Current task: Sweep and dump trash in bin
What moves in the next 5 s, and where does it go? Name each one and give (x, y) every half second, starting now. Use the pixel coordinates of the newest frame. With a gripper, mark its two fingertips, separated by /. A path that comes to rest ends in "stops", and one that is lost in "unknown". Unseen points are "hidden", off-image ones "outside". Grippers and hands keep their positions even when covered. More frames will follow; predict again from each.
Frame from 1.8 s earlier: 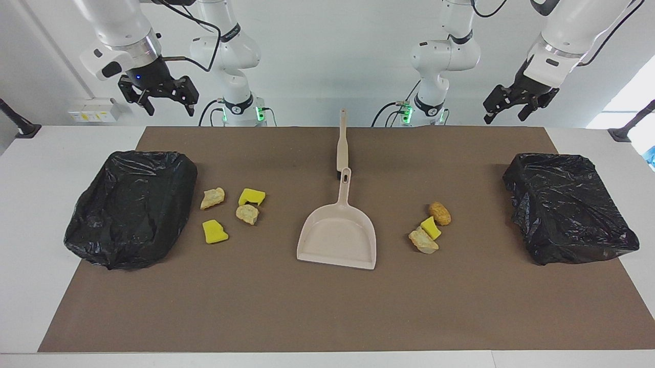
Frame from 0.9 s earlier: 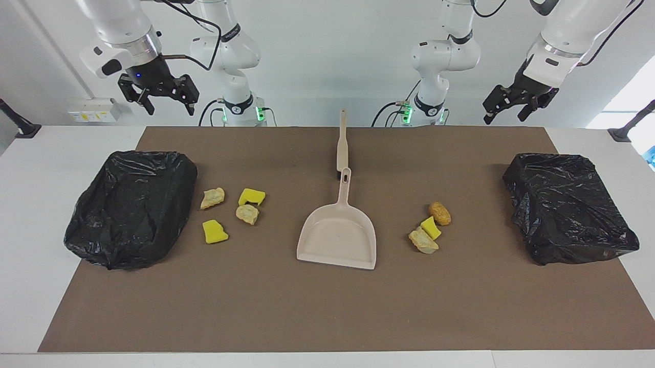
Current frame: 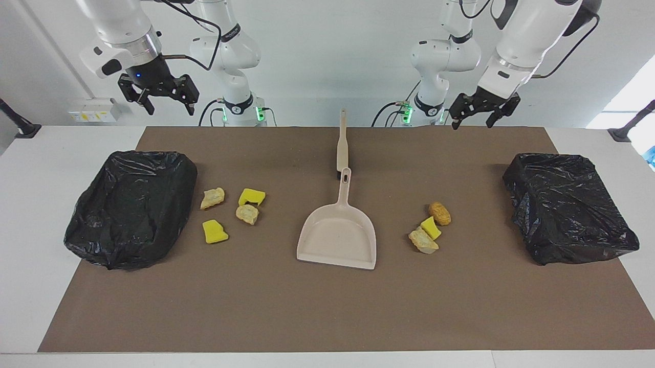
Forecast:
beige hand brush: (342, 147) (342, 147) (342, 147) (342, 147) (342, 147) (342, 147) (341, 147) (343, 146) (353, 145) (365, 151) (383, 155)
robot's left gripper: (456, 128)/(488, 126) (405, 145)/(435, 143) (375, 148)/(404, 148) (350, 151)/(376, 152) (337, 143)/(362, 144) (332, 133)/(355, 136) (337, 132)/(349, 134) (341, 132)/(348, 132) (350, 128)/(357, 128) (363, 132)/(369, 132) (378, 134)/(385, 135)
robot's right gripper: (153, 112)/(190, 113) (153, 112)/(190, 113) (162, 112)/(199, 112) (174, 117)/(211, 116) (184, 125)/(220, 122) (201, 129)/(236, 125) (209, 138)/(241, 133) (210, 137)/(242, 132) (215, 137)/(247, 133) (252, 152)/(283, 151) (286, 164)/(315, 164)

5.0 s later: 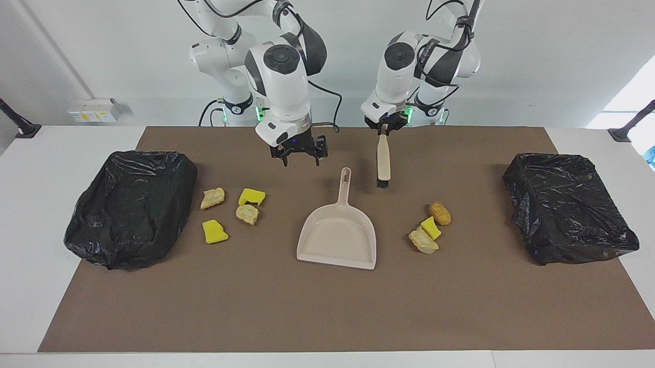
beige dustpan: (338, 229) (338, 229) (338, 229) (338, 229) (338, 227) (336, 220) (333, 213) (329, 209) (324, 210) (327, 213) (329, 214)
beige hand brush: (384, 155) (406, 164) (444, 183) (455, 193) (463, 196) (453, 195) (449, 196) (443, 197) (426, 194) (393, 188) (366, 180)
brown potato-like lump: (440, 213) (440, 213) (440, 213) (440, 213) (440, 213) (439, 213) (433, 212) (427, 211) (414, 209) (382, 205) (358, 201)
yellow sponge wedge: (431, 228) (431, 228) (431, 228) (431, 228) (431, 228) (431, 228) (429, 227) (427, 227) (414, 225) (384, 222) (362, 219)
robot's left gripper: (379, 134)/(386, 135) (400, 141)/(408, 142) (437, 162)/(445, 163) (444, 174)/(451, 174) (455, 177)/(462, 177) (444, 177)/(450, 176) (431, 178)/(438, 177) (435, 179)/(442, 178) (416, 176)/(423, 176) (385, 170)/(391, 170) (357, 160)/(364, 161)
robot's right gripper: (287, 164)/(316, 164) (312, 168)/(340, 169) (327, 183)/(352, 184) (332, 187)/(351, 188) (334, 187)/(344, 187) (315, 176)/(324, 174) (302, 181)/(309, 175) (285, 191)/(288, 183) (283, 197)/(285, 189) (284, 203)/(286, 195) (287, 204)/(289, 196)

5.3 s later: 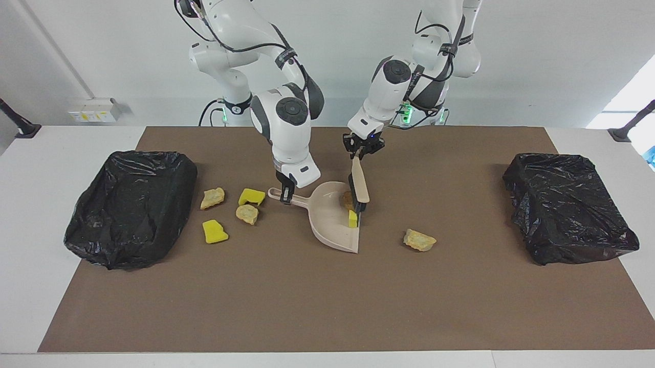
beige hand brush: (358, 177) (354, 175) (390, 191) (427, 207) (425, 211) (396, 203) (368, 194) (361, 190) (369, 187) (382, 180) (383, 172)
brown potato-like lump: (350, 200) (343, 201) (344, 201) (340, 201) (339, 201) (338, 200) (337, 200) (336, 200) (335, 200) (336, 201) (330, 201)
yellow sponge wedge: (356, 219) (353, 219) (359, 223) (357, 222) (356, 222) (346, 220) (333, 219) (327, 221) (326, 221) (327, 222) (320, 224)
large beige chunk: (420, 240) (420, 240) (420, 240) (419, 240) (416, 240) (384, 230) (355, 219) (348, 215) (349, 216) (351, 218) (345, 219)
robot's left gripper: (352, 158)/(359, 159) (346, 155)/(353, 156) (381, 170)/(388, 171) (422, 186)/(429, 186) (420, 192)/(427, 194) (386, 183)/(393, 184) (364, 172)/(371, 174) (359, 169)/(365, 170) (366, 167)/(372, 168) (380, 155)/(387, 156) (381, 151)/(388, 151)

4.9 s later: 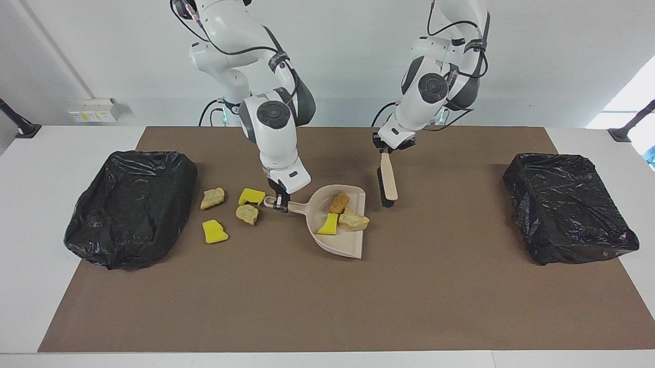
beige dustpan: (331, 219) (299, 213) (242, 204) (171, 199) (108, 171) (103, 166) (88, 163) (85, 161) (70, 144) (102, 149) (149, 166)
beige hand brush: (386, 174) (373, 167) (355, 157) stops
brown potato-like lump: (339, 202) (307, 196) (252, 186) (184, 180) (126, 157) (130, 161) (162, 167) (167, 168) (167, 168) (167, 168) hidden
yellow sponge wedge: (329, 225) (298, 221) (242, 213) (167, 207) (101, 179) (102, 175) (98, 178) (99, 181) (112, 181) (114, 185) (114, 187)
large beige chunk: (353, 221) (323, 213) (269, 203) (198, 199) (134, 179) (143, 185) (136, 192) stops
robot's left gripper: (381, 152)/(388, 152) (365, 146)/(372, 146) (349, 139)/(356, 139) (351, 139)/(358, 139) (351, 140)/(358, 140) (348, 141)/(364, 141) (363, 157)/(387, 154) (405, 172)/(429, 167) (447, 167)/(472, 165) (470, 160)/(498, 160) (483, 150)/(513, 150)
robot's right gripper: (284, 211)/(286, 203) (249, 212)/(251, 203) (189, 208)/(191, 198) (109, 192)/(114, 183) (41, 149)/(49, 141) (43, 136)/(50, 128) (29, 128)/(36, 120) (25, 125)/(31, 116) (19, 111)/(24, 102) (39, 113)/(45, 105) (93, 134)/(100, 127)

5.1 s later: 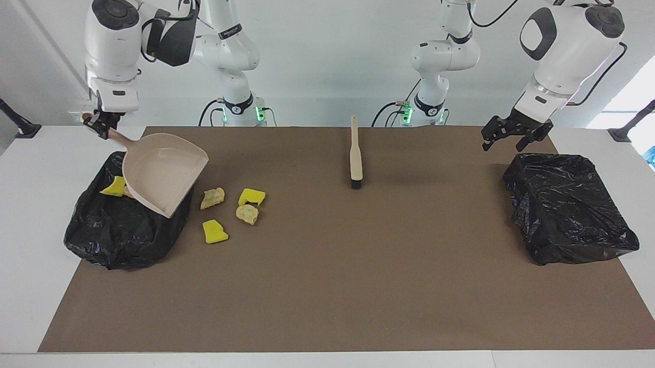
beige dustpan: (160, 170) (198, 190) (245, 208) (301, 224) (336, 245) (345, 254) stops
robot's left gripper: (488, 148)/(519, 149) (495, 137)/(528, 138) (497, 137)/(531, 137) (501, 129)/(536, 129) stops
robot's right gripper: (105, 137)/(113, 130) (165, 142)/(176, 138) (230, 158)/(241, 157) (297, 175)/(307, 174) (335, 198)/(344, 198) (340, 205)/(357, 206) (336, 195)/(367, 195) (325, 165)/(356, 165) (323, 139)/(352, 140) (335, 138)/(362, 138) (341, 136)/(367, 136)

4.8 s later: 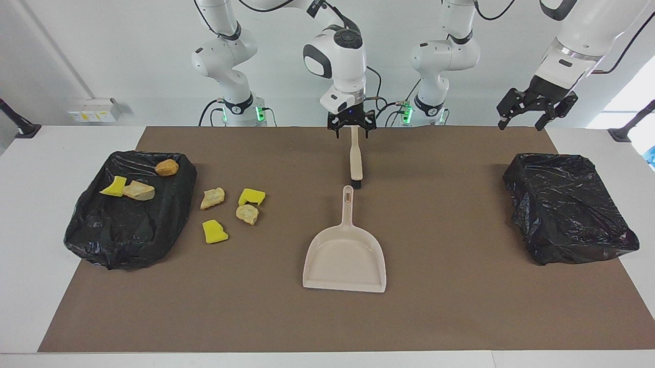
beige hand brush: (355, 156) (355, 156) (355, 156) (355, 156) (350, 154) (323, 152) (274, 159) (227, 172) (209, 180) (225, 186) (245, 186)
angular beige chunk: (213, 198) (213, 198) (213, 198) (213, 198) (213, 198) (213, 198) (213, 198) (213, 198) (212, 198) (228, 200) (248, 202)
notched yellow sponge piece: (252, 197) (252, 197) (252, 197) (252, 197) (252, 197) (252, 197) (252, 197) (252, 197) (252, 197) (257, 196) (267, 190)
rounded beige chunk: (247, 214) (247, 214) (247, 214) (247, 214) (247, 214) (247, 214) (247, 214) (247, 214) (247, 214) (251, 214) (265, 214)
robot's left gripper: (503, 127)/(538, 128) (503, 127)/(538, 128) (503, 127)/(538, 128) (503, 127)/(538, 128) (479, 128)/(515, 131) (448, 151)/(483, 154) (419, 175)/(452, 178) (366, 198)/(396, 201) (340, 208)/(368, 211) (332, 206)/(359, 210) (344, 209)/(351, 210)
robot's right gripper: (339, 137)/(366, 137) (344, 136)/(369, 136) (344, 138)/(364, 139) (349, 140)/(358, 140) (352, 137)/(358, 137) (327, 128)/(333, 130) (280, 137)/(287, 140) (234, 149)/(241, 152) (214, 158)/(221, 160) (226, 164)/(233, 165) (239, 164)/(247, 164)

